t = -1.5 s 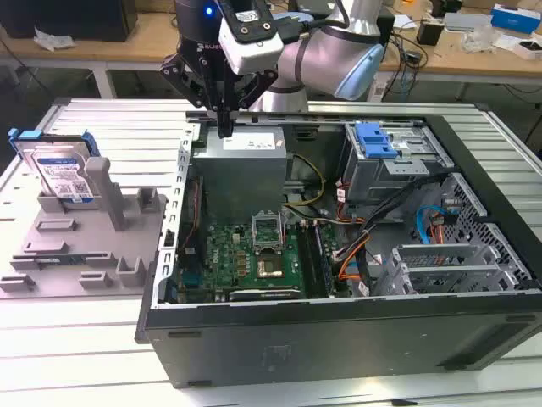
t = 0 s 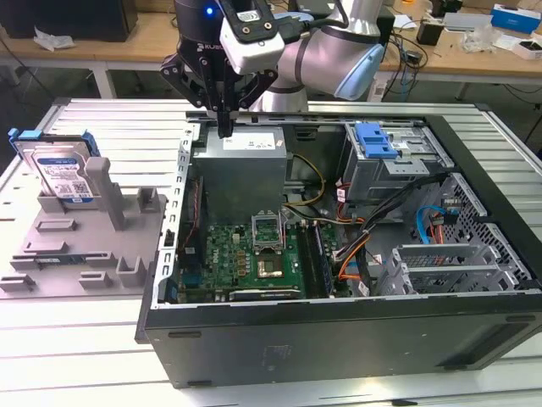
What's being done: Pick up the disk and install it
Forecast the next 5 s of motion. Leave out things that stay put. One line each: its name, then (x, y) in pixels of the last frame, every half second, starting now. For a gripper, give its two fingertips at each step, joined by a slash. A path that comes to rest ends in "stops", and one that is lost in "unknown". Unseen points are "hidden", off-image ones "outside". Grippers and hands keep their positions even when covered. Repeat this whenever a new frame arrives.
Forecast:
gripper: (225, 133)/(224, 133) (225, 133)/(224, 133) (225, 133)/(224, 133) (215, 133)/(215, 133) (196, 131)/(195, 131) (169, 126)/(168, 126) (149, 124)/(149, 124) (130, 123)/(130, 123) (109, 122)/(109, 122) (87, 121)/(87, 121) (70, 116)/(70, 116)

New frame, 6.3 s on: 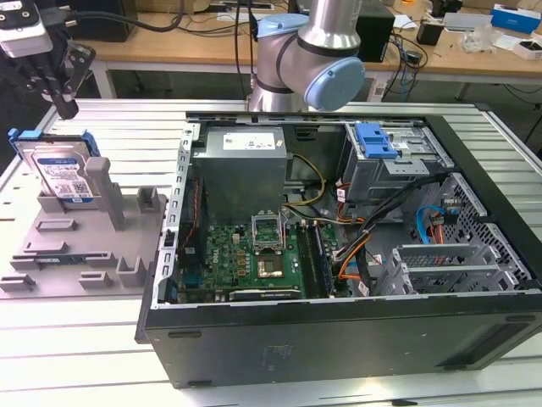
gripper: (68, 115)/(67, 115) (67, 115)/(66, 115) (65, 115)/(65, 114) (64, 114)/(64, 114) (64, 114)/(63, 114) (63, 115)/(63, 115) (63, 115)/(63, 115) (62, 115)/(62, 115) (62, 115)/(61, 115) (71, 111)/(50, 118) (74, 107)/(44, 120)

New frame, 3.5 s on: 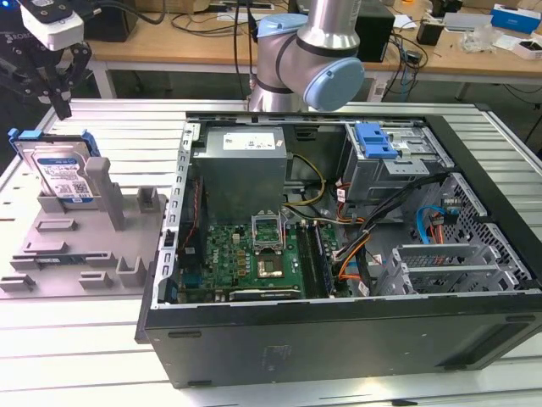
gripper: (62, 115)/(62, 115) (62, 115)/(61, 115) (71, 111)/(50, 118) (74, 107)/(44, 120) (73, 108)/(44, 121) (71, 110)/(43, 124) (69, 111)/(44, 126) (68, 112)/(46, 127) (67, 111)/(49, 127) stops

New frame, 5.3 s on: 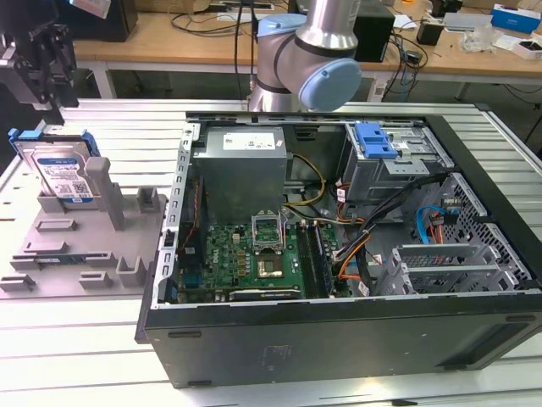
gripper: (67, 108)/(53, 124) (63, 106)/(49, 122) (53, 108)/(38, 123) (45, 109)/(31, 125) (42, 111)/(29, 128) (36, 115)/(23, 132) (36, 118)/(23, 134) (36, 121)/(23, 137) (37, 123)/(24, 140) (38, 125)/(25, 142) (38, 128)/(26, 145)

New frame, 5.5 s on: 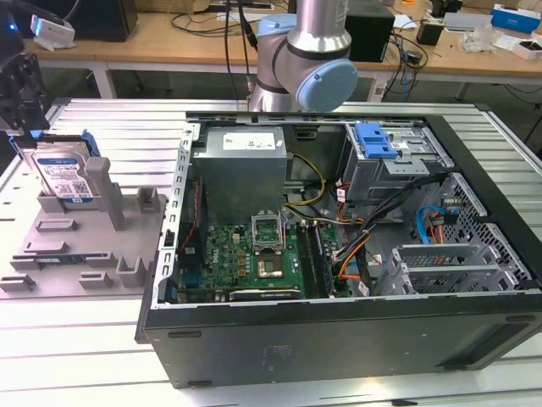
gripper: (39, 130)/(27, 147) (40, 131)/(27, 148) (40, 133)/(28, 150) (41, 136)/(29, 153) (42, 138)/(30, 155) (42, 140)/(31, 157) (42, 141)/(31, 158) (43, 142)/(32, 159) (43, 144)/(33, 160) stops

